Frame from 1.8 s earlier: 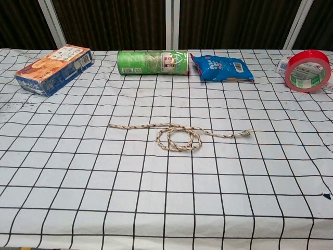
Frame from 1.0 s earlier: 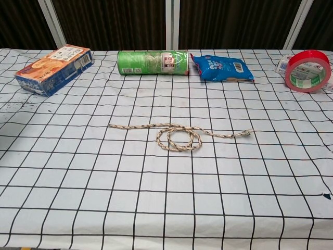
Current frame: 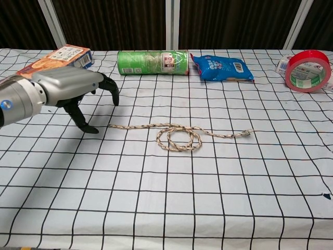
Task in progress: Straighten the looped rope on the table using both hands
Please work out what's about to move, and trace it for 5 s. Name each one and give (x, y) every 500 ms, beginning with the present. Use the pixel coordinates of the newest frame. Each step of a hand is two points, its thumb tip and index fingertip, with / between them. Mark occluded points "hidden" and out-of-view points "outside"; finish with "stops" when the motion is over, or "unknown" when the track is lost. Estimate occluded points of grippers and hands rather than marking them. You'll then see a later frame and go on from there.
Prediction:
beige braided rope: (180, 136) (180, 136) (180, 136) (180, 136) (179, 136) (179, 136) (178, 136) (178, 134) (174, 133) stops
left robot hand: (98, 132)/(117, 105) (118, 134)/(132, 115) (122, 132)/(130, 120) (122, 129)/(123, 122) (122, 130)/(124, 124) (122, 129)/(122, 124) (120, 127)/(120, 122) (121, 119)/(121, 114) (116, 117)/(116, 113) stops
right robot hand: outside outside outside outside outside outside outside outside (288, 119)/(267, 78) (247, 124)/(233, 102) (233, 129)/(221, 113)

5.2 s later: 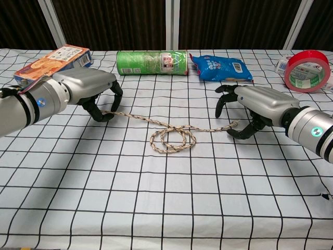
beige braided rope: (171, 132) (171, 132) (170, 133) (169, 133) (170, 131) (172, 127) (180, 123) (177, 122) (175, 125) (174, 127) (174, 128)
left robot hand: (113, 115)/(113, 111) (112, 115)/(112, 111) (111, 116)/(110, 112) (110, 116)/(109, 112) (101, 113)/(101, 110) (83, 105)/(82, 101) (49, 106)/(48, 101) (33, 110)/(32, 106) (30, 114)/(29, 110) (30, 117)/(29, 113) (31, 120)/(30, 116)
right robot hand: (228, 131)/(217, 117) (225, 134)/(217, 123) (224, 133)/(221, 127) (224, 131)/(223, 127) (234, 127)/(233, 123) (257, 119)/(257, 115) (309, 111)/(309, 106) outside outside outside outside

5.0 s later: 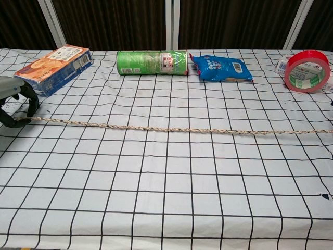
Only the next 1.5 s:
left robot hand: (31, 120)/(30, 116) (28, 122)/(29, 117) (24, 118)/(32, 105) outside

